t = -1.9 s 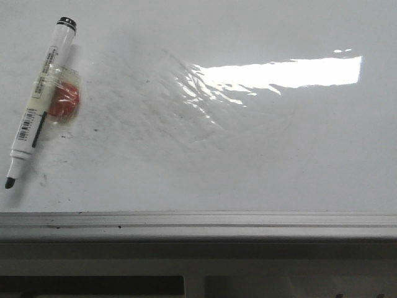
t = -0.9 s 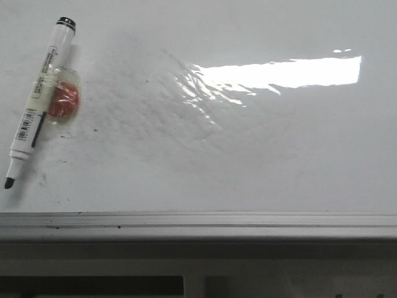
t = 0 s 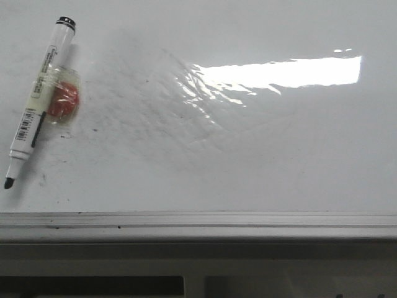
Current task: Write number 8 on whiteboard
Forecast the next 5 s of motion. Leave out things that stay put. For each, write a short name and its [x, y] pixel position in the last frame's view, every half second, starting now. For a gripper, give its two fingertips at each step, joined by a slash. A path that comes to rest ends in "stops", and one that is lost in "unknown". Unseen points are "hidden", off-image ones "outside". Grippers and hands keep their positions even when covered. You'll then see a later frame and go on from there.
white marker with taped red magnet: [42, 101] [42, 101] [42, 101] [42, 101] [42, 101] [59, 100] [103, 61] [107, 65] [106, 68] [134, 75] [160, 5]
left gripper: outside outside outside outside [43, 129]/[25, 119] [51, 145]/[35, 133] [84, 124]/[68, 99] [89, 129]/[72, 101] [91, 133]/[72, 103] [57, 84]/[40, 55] outside
right gripper: outside outside outside outside outside outside [376, 70]/[391, 102] [132, 32]/[195, 42] [82, 24]/[138, 25] [115, 30]/[160, 34] outside

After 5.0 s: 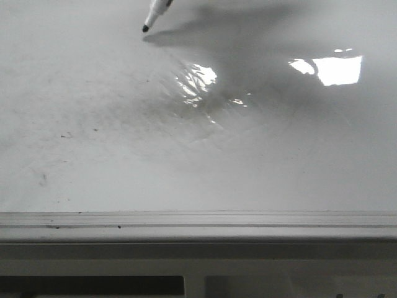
white marker with taped red magnet: [160, 5] [210, 30] [187, 12] [169, 9] [109, 55] [96, 63] [94, 70] [87, 63] [45, 103] [41, 101] [40, 101]
left gripper: outside outside outside outside [50, 89]/[34, 60] [85, 107]/[60, 78] [97, 114]/[74, 89] [92, 99]/[72, 83] [54, 123]/[37, 117] [53, 115]/[36, 120] outside
right gripper: outside outside outside outside [92, 7]/[133, 7] [73, 15]/[122, 16] [68, 23]/[120, 24] [41, 17]/[127, 31] outside outside outside

